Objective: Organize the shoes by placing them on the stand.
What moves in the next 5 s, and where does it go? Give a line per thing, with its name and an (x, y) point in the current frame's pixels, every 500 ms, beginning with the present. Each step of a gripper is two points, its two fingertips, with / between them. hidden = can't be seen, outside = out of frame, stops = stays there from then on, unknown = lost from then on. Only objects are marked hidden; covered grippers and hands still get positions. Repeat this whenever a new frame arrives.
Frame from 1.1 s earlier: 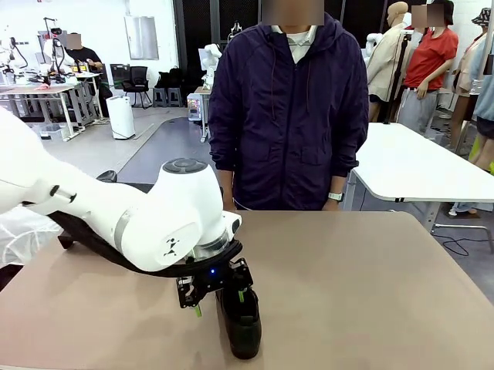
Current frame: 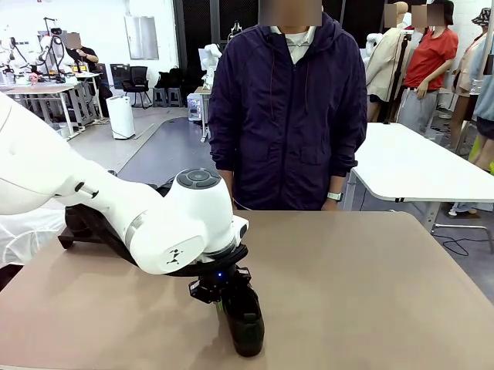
black leather shoe with buckle: (240, 308) (242, 303) (239, 291) (154, 261) (56, 230) (37, 226) (53, 214) (79, 194) (105, 182) (121, 184) (126, 193)
robot's left gripper: (227, 303)/(222, 305) (225, 300)/(225, 300) (224, 284)/(224, 284) (151, 267)/(151, 266) (44, 221)/(44, 221) (31, 225)/(31, 225) (28, 226)/(28, 226) (62, 194)/(62, 194) (98, 182)/(97, 182) (112, 184)/(112, 184) (114, 194)/(114, 194)

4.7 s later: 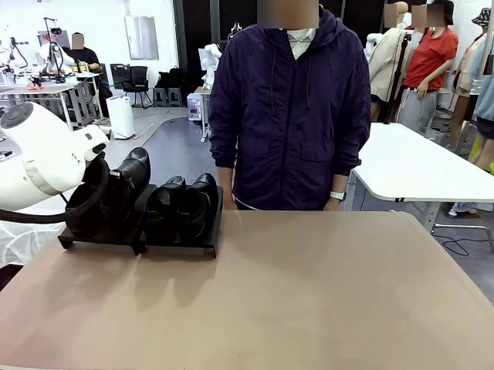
black leather shoe with buckle: (126, 187) (126, 196) (124, 202) stops
robot's left gripper: (115, 187)/(114, 187) (114, 197)/(114, 197) (114, 199)/(111, 199) (121, 193)/(103, 192) (125, 178)/(98, 176) (116, 170)/(92, 168) (29, 196)/(24, 199) outside outside stops

